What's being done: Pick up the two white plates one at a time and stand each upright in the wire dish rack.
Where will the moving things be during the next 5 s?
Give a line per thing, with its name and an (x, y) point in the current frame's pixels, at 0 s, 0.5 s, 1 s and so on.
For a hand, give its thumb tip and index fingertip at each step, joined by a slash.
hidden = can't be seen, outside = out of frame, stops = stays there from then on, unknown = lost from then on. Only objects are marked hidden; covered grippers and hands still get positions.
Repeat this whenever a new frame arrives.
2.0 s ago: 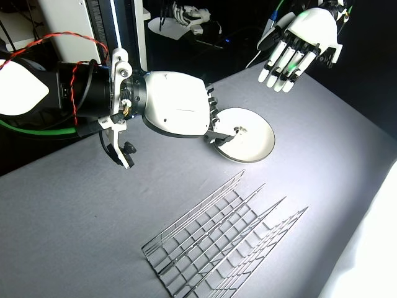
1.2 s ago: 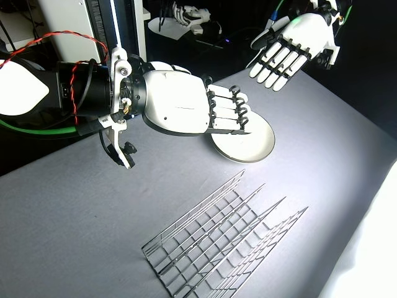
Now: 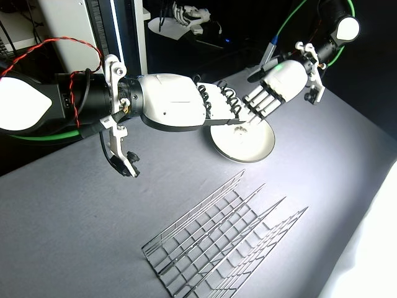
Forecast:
white plate: (243, 135) (243, 135) (240, 135) (238, 136) (236, 136) (235, 137) stops
left robot hand: (190, 103)/(236, 99) (186, 119)/(234, 110) (186, 121)/(234, 111) (186, 122)/(233, 112) (186, 124)/(233, 113) (187, 132)/(230, 116) (187, 140)/(228, 118) (190, 147)/(226, 121) (199, 152)/(227, 125) (205, 150)/(229, 126) (211, 148)/(230, 127)
right robot hand: (249, 80)/(237, 114) (255, 88)/(244, 119) (251, 91)/(241, 121) (248, 93)/(237, 123) (244, 95)/(234, 125) (242, 98)/(231, 127) (239, 100)/(229, 129) stops

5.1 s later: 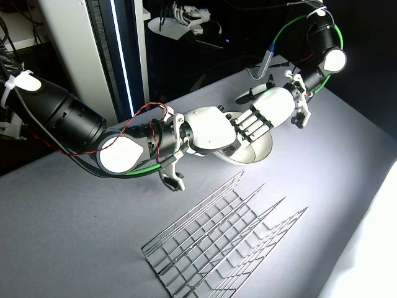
white plate: (232, 137) (233, 135) (234, 133) (240, 126) (253, 122) (263, 135) (259, 160) (256, 185) (265, 187) (268, 196) (248, 229)
wire dish rack: (223, 241) (223, 241) (223, 241) (223, 241) (223, 241) (224, 241) (227, 242) (230, 243) (232, 245) stops
left robot hand: (213, 148)/(231, 127) (216, 143)/(236, 122) (219, 138)/(241, 117) (226, 125)/(250, 108) (243, 115)/(267, 101) (250, 126)/(281, 112) (246, 148)/(279, 138) (242, 171)/(277, 165) (251, 172)/(287, 168) (253, 181)/(289, 178) (234, 209)/(268, 209)
right robot hand: (237, 102)/(227, 131) (253, 91)/(251, 123) (268, 80)/(275, 115) (279, 66)/(292, 101) (286, 59)/(301, 93) (278, 63)/(291, 95) (267, 72)/(277, 106) (256, 80)/(263, 117) (253, 84)/(261, 121) (251, 89)/(259, 125) (251, 93)/(260, 129)

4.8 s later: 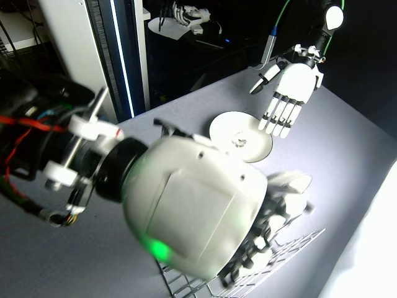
white plate: (253, 220) (240, 241) (235, 245) (231, 250) stops
white plate: (241, 137) (241, 137) (241, 137) (241, 137) (244, 136) (251, 134) stops
left robot hand: (239, 202)/(273, 200) (226, 220)/(262, 222) (223, 226)/(258, 228) (220, 231)/(254, 235) (220, 208)/(282, 235) (245, 144)/(355, 168) (231, 144)/(294, 117) (212, 144)/(265, 111) (211, 147)/(254, 117) (215, 148)/(254, 121) (228, 153)/(259, 127)
right robot hand: (251, 93)/(261, 129) (251, 93)/(260, 129) (249, 93)/(258, 129) (247, 92)/(257, 128) (247, 93)/(256, 129) (244, 92)/(252, 130) stops

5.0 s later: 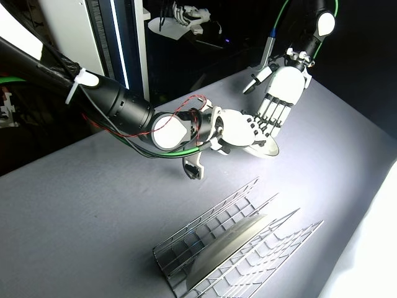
white plate: (251, 134) (250, 135) (249, 132) (244, 127) (242, 122) (256, 113) (271, 119) (278, 142) (271, 171) (253, 193) (239, 210)
left robot hand: (228, 153)/(259, 127) (236, 145)/(252, 127) (238, 135)/(255, 119) (234, 124)/(253, 110) (234, 114)/(254, 101) (245, 106)/(267, 92) (256, 110)/(283, 97) (261, 131)/(290, 121) (254, 158)/(285, 152) (239, 176)/(267, 175) (227, 186)/(266, 190)
right robot hand: (244, 92)/(252, 130) (244, 92)/(252, 130) (246, 92)/(254, 128) (262, 89)/(276, 125) (277, 86)/(295, 123) (283, 86)/(300, 122) (284, 86)/(301, 123) (283, 87)/(301, 124) (281, 88)/(299, 124) stops

